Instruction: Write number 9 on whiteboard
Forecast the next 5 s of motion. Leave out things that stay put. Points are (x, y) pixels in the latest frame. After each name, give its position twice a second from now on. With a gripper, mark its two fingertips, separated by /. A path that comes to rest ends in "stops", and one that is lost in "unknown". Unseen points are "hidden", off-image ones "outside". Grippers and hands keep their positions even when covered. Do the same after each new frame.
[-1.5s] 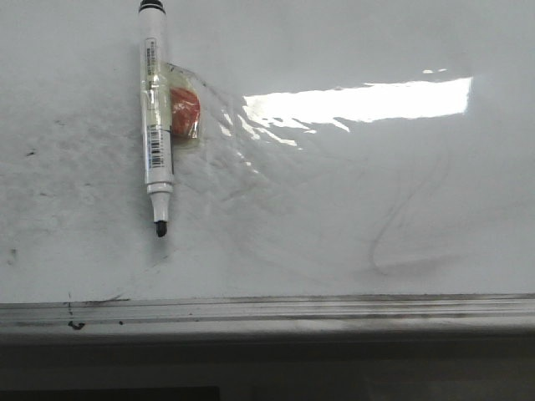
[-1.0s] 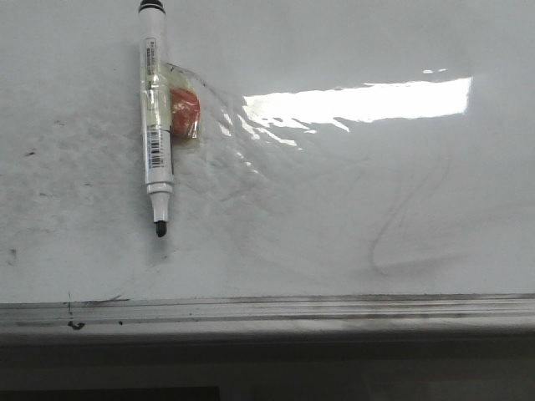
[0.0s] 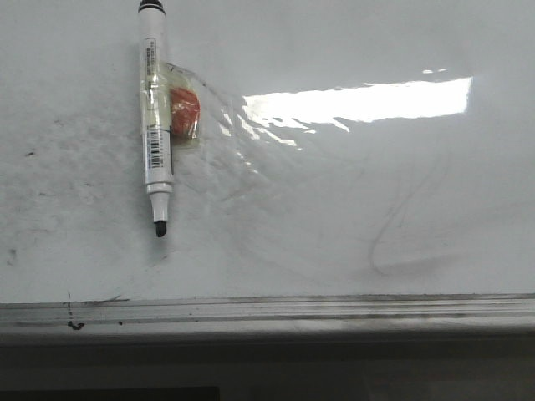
white marker with taped red magnet: (159, 115) (159, 115) (159, 115) (159, 115) (159, 115) (159, 115) (165, 117) (186, 114) (209, 78) (216, 82) (210, 51)
left gripper: outside outside outside outside outside outside (191, 152)/(167, 155) (186, 171)/(173, 157) (192, 162)/(180, 127) (194, 176)/(184, 136) outside
right gripper: outside outside outside outside outside outside outside outside (336, 9)/(291, 5) (211, 25)/(259, 23) outside

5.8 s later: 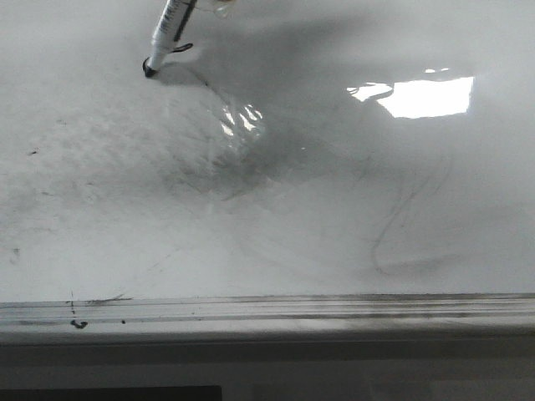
white marker with taped red magnet: (201, 0) (224, 53) (193, 67) (139, 78) (99, 109) (58, 139) (51, 145) stops
left gripper: outside outside (171, 153)/(157, 118) (149, 158)/(136, 132) (113, 167)/(100, 156) (77, 176)/(64, 181) (77, 168)/(47, 192) outside outside outside outside

